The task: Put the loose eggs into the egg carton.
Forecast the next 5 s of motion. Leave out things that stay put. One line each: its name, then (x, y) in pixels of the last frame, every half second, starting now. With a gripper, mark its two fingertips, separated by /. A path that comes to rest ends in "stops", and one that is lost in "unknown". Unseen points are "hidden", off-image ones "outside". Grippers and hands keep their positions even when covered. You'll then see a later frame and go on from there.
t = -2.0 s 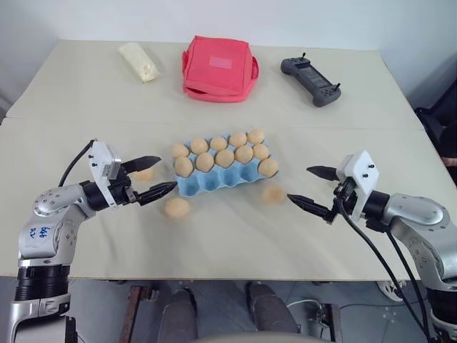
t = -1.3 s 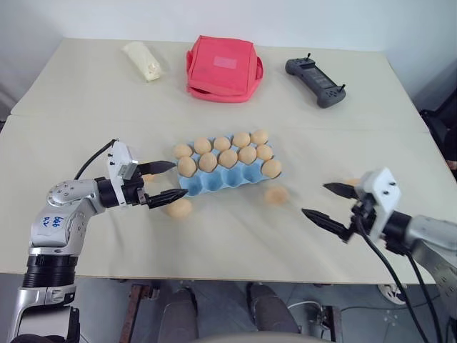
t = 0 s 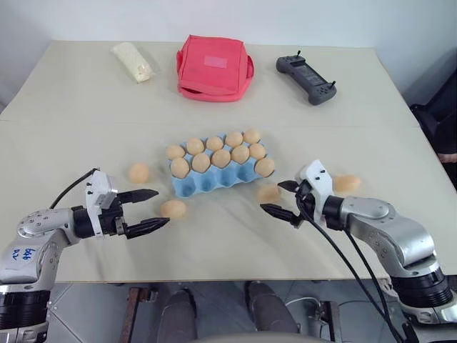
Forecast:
brown egg: (268, 194) (261, 185) (251, 175) (242, 169) (245, 171) (242, 170) (243, 170) (244, 170) (240, 169) (240, 171) hidden
brown egg: (347, 184) hidden hidden hidden hidden (344, 181) (346, 181) (344, 175) (327, 147) (236, 154) (220, 170)
brown egg: (139, 173) (137, 173) (136, 174) (136, 174) (138, 173) (137, 172) (138, 173) (138, 173) (135, 174) (133, 175) (130, 176)
left gripper: (159, 193)/(170, 219) (159, 190)/(171, 217) (159, 186)/(172, 213) (158, 182)/(174, 208) (164, 175)/(179, 202) (174, 169)/(186, 199) (168, 174)/(182, 203) (163, 178)/(178, 207) (159, 179)/(174, 207) (151, 174)/(169, 201) (145, 177)/(164, 204)
right gripper: (277, 184)/(260, 205) (264, 174)/(248, 194) (253, 162)/(238, 181) (246, 149)/(228, 173) (293, 159)/(275, 182) (366, 210)/(343, 232) (360, 185)/(335, 198) (349, 166)/(326, 174) (331, 139)/(310, 150) (235, 142)/(222, 161) (213, 149)/(198, 174)

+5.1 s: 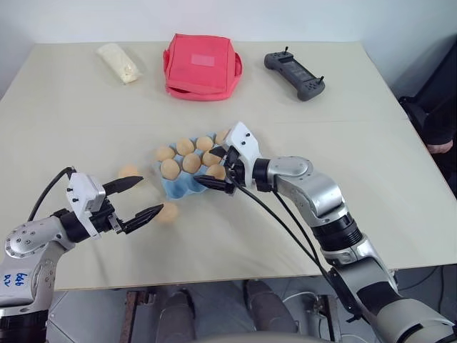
brown egg: (166, 212) (166, 212) (166, 212) (168, 209) (169, 210) (177, 194) (188, 178) (192, 178) (197, 178) stops
left gripper: (144, 177)/(164, 205) (132, 175)/(157, 199) (112, 179)/(147, 192) (134, 202)/(168, 209) (156, 204)/(184, 211) (166, 189)/(190, 195) (178, 173)/(198, 179) (145, 181)/(171, 188) (113, 188)/(143, 196) (95, 189)/(128, 197) (118, 164)/(146, 174)
right gripper: (208, 151)/(193, 177) (224, 149)/(214, 180) (250, 167)/(253, 201) (254, 179)/(262, 212) (251, 180)/(258, 213) (253, 179)/(259, 211) (257, 176)/(261, 209) stops

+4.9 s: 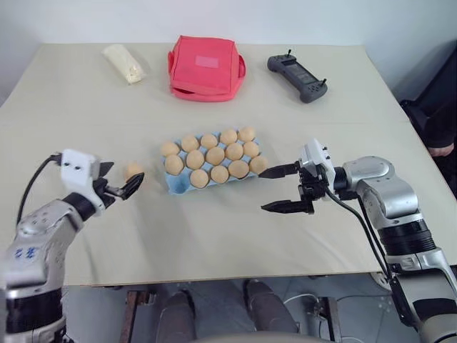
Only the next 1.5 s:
brown egg: (134, 174) (136, 177) (157, 178) (178, 180)
left gripper: (114, 163)/(144, 173) (131, 169)/(154, 177) (151, 165)/(172, 178) (172, 161)/(191, 180)

